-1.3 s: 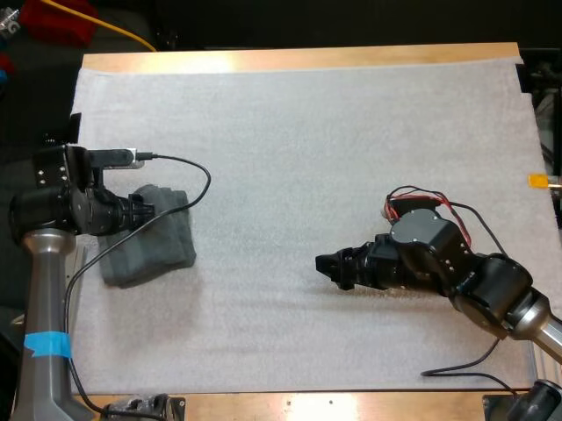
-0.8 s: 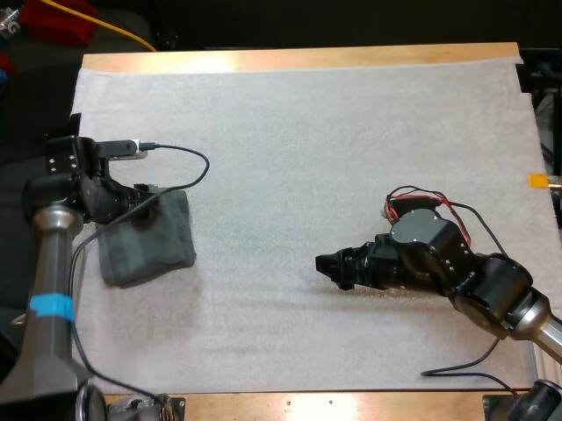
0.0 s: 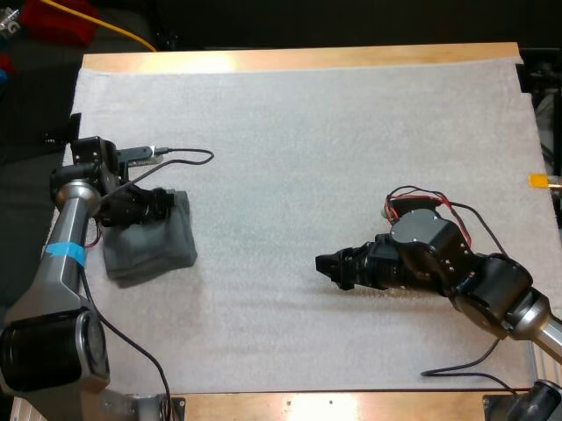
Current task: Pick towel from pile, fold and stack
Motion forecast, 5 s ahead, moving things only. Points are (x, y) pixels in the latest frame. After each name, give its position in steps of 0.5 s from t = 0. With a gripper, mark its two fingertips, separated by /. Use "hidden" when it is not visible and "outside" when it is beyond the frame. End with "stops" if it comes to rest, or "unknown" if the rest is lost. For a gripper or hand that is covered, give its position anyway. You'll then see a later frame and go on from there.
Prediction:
robot's left gripper: (137, 210)/(172, 198) (118, 189)/(156, 177) (120, 227)/(159, 215) (133, 246)/(170, 234) (144, 237)/(179, 224) (132, 203)/(169, 191) (161, 199)/(199, 196) (153, 199)/(194, 199) (148, 207)/(190, 209) (129, 222)/(176, 229) (103, 270)/(158, 288)
robot's right gripper: (318, 261)/(351, 241) (318, 261)/(351, 240) (317, 259)/(350, 239) (317, 259)/(350, 239) (317, 259)/(350, 239) (315, 256)/(348, 235) (337, 228)/(373, 210) (420, 222)/(461, 212) (507, 214)/(556, 214) (508, 233)/outside (528, 258)/outside

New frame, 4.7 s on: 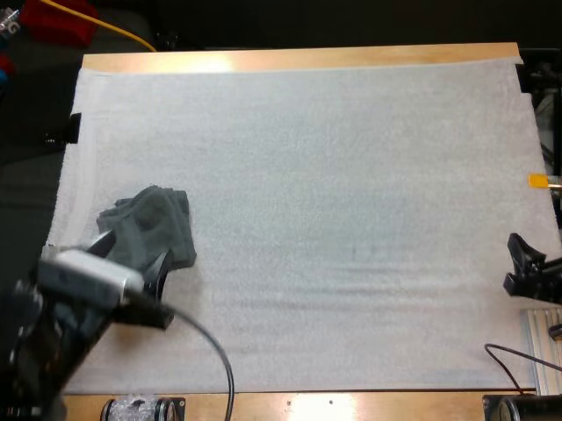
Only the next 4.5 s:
robot's left gripper: (118, 239)/(168, 250) (99, 297)/(155, 316) (103, 352)/(158, 374) (118, 362)/(170, 380) (118, 343)/(170, 362) (139, 312)/(185, 327) (148, 309)/(192, 322) stops
robot's right gripper: (517, 243)/outside (533, 265)/outside (532, 295)/outside (534, 305)/outside (528, 294)/outside (506, 291)/(560, 283) (493, 306)/(543, 297) stops

